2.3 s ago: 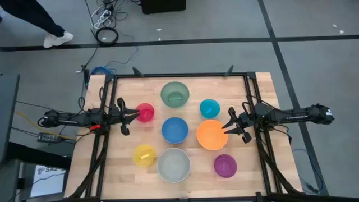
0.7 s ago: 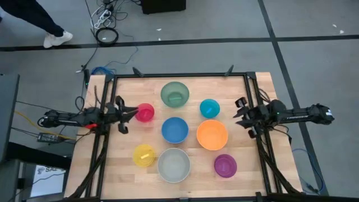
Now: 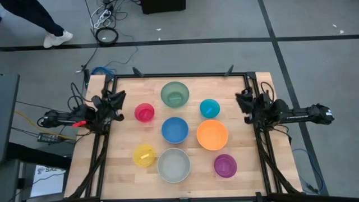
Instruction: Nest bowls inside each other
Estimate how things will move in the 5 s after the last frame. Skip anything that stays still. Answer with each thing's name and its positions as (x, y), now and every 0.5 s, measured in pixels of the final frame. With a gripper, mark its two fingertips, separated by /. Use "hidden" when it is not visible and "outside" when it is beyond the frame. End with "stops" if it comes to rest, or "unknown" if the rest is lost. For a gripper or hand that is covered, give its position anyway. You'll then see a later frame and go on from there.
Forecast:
orange bowl: (212, 135) (212, 135) (212, 135) (212, 135) (212, 135) (212, 135) (212, 135) (210, 133) (200, 122) (189, 111) (182, 103)
robot's left gripper: (124, 91)/(125, 93) (125, 92)/(126, 95) (138, 97)/(139, 100) (141, 98)/(143, 101) (143, 105)/(144, 107) (144, 104)/(145, 107) (145, 103)/(146, 106) (147, 103)/(148, 105) (150, 102)/(151, 105) (151, 102)/(152, 104) (152, 97)/(153, 100)
robot's right gripper: (237, 97)/(237, 93) (236, 90)/(236, 87) (226, 93)/(226, 91) (207, 86)/(210, 83) (208, 101)/(211, 98) (218, 120)/(221, 116) (221, 129)/(225, 124) (218, 131)/(221, 128) (216, 125)/(216, 125) (197, 102)/(197, 102) (190, 96)/(190, 96)

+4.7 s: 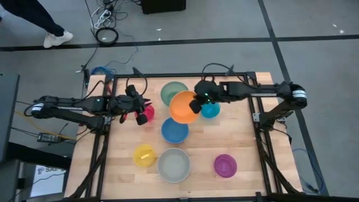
orange bowl: (185, 107) (180, 101) (176, 94) (178, 83) (174, 90) stops
robot's left gripper: (150, 100)/(151, 103) (153, 95)/(154, 98) (154, 94)/(155, 97) (154, 93)/(155, 96) (154, 94)/(155, 96) (152, 95)/(153, 98) (145, 118)/(145, 121) (143, 130)/(142, 133) (143, 129)/(143, 132) (143, 129)/(143, 131) (151, 127)/(151, 130)
robot's right gripper: (193, 97)/(193, 97) (188, 95)/(188, 95) (184, 85)/(184, 85) (187, 78)/(187, 78) (183, 83)/(184, 83) (183, 91)/(186, 88) (196, 138)/(198, 134) (188, 151)/(190, 147) (184, 154)/(186, 150) (179, 157)/(181, 155) (180, 146)/(180, 146)

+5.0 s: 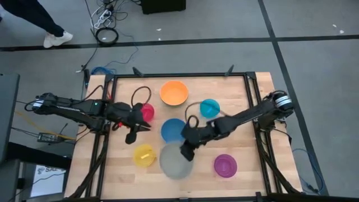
gray bowl: (176, 160) (176, 98) (176, 86) (175, 91) stops
blue bowl: (174, 131) (174, 131) (174, 131) (174, 131) (174, 131) (174, 131) (174, 131) (175, 124) (176, 106) (174, 84) (174, 91)
robot's left gripper: (151, 127)/(151, 130) (155, 104)/(155, 107) (150, 101)/(151, 104) (147, 97)/(148, 100) (142, 93)/(143, 96) (142, 93)/(144, 96) (142, 92)/(144, 94) (142, 92)/(144, 94) (143, 91)/(144, 94) stops
robot's right gripper: (180, 146)/(180, 146) (185, 87)/(185, 87) (183, 80)/(183, 80) (184, 86)/(186, 84) (189, 101)/(192, 97) (188, 116)/(190, 112) (184, 124)/(186, 120) (184, 129)/(186, 125) (186, 111)/(186, 111) (177, 77)/(177, 77) (178, 84)/(179, 83)

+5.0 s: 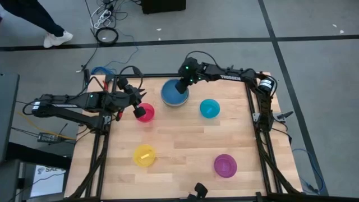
small teal bowl: (210, 108) (210, 108) (210, 108) (210, 108) (210, 108) (208, 104) (191, 90) (178, 91) (175, 92) stops
robot's left gripper: (144, 89)/(146, 92) (142, 90)/(144, 93) (141, 90)/(143, 93) (141, 90)/(143, 93) (142, 90)/(143, 93) (142, 90)/(143, 93) (142, 89)/(144, 92) (142, 89)/(144, 92) (134, 93)/(136, 95) (133, 96)/(135, 99) (134, 103)/(137, 106)
robot's right gripper: (178, 84)/(179, 83) (182, 83)/(186, 80) (210, 95)/(214, 90) (205, 115)/(208, 110) (202, 118)/(205, 113) (203, 114)/(203, 114) (185, 95)/(185, 95) (172, 97)/(173, 95) (181, 93)/(183, 87) (193, 92)/(196, 86) (193, 93)/(196, 87)

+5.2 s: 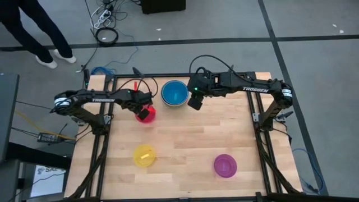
small pink bowl: (145, 113) (146, 114) (151, 113) (165, 97) (172, 92) (176, 91) stops
robot's left gripper: (135, 105)/(137, 108) (139, 108)/(142, 110) (144, 107)/(144, 108) (162, 86)/(162, 86) (171, 86)/(172, 88) (165, 77)/(167, 81) (147, 73)/(150, 76) (143, 72)/(146, 75) stops
robot's right gripper: (193, 93)/(196, 87) (193, 93)/(196, 87) (192, 93)/(195, 87) (193, 92)/(196, 87) (193, 92)/(196, 87) (211, 90)/(214, 84) (191, 87)/(194, 81) (180, 91)/(183, 88) (184, 95)/(187, 93) (178, 102)/(181, 99) (182, 98)/(184, 95)

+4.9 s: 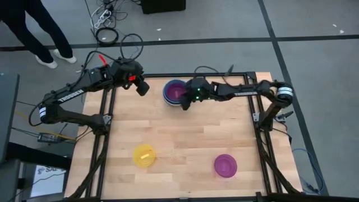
small purple bowl: (225, 166) (225, 166) (225, 166) (225, 166) (225, 166) (225, 166) (212, 142) (187, 98) (178, 89) (176, 91) (176, 91)
robot's left gripper: (143, 72)/(146, 76) (136, 85)/(138, 89) (133, 115)/(133, 118) (139, 116)/(139, 120) (143, 117)/(143, 121) (144, 116)/(144, 120) (145, 114)/(145, 118) (152, 106)/(153, 110) (147, 95)/(148, 100) stops
robot's right gripper: (177, 99)/(179, 96) (213, 109)/(215, 107) (230, 138)/(232, 133) (227, 156)/(228, 152) (226, 155)/(228, 151) (227, 161)/(229, 157) (222, 150)/(222, 149) (188, 90)/(188, 90) (179, 86)/(179, 86) (181, 84)/(184, 82) (176, 89)/(179, 85)

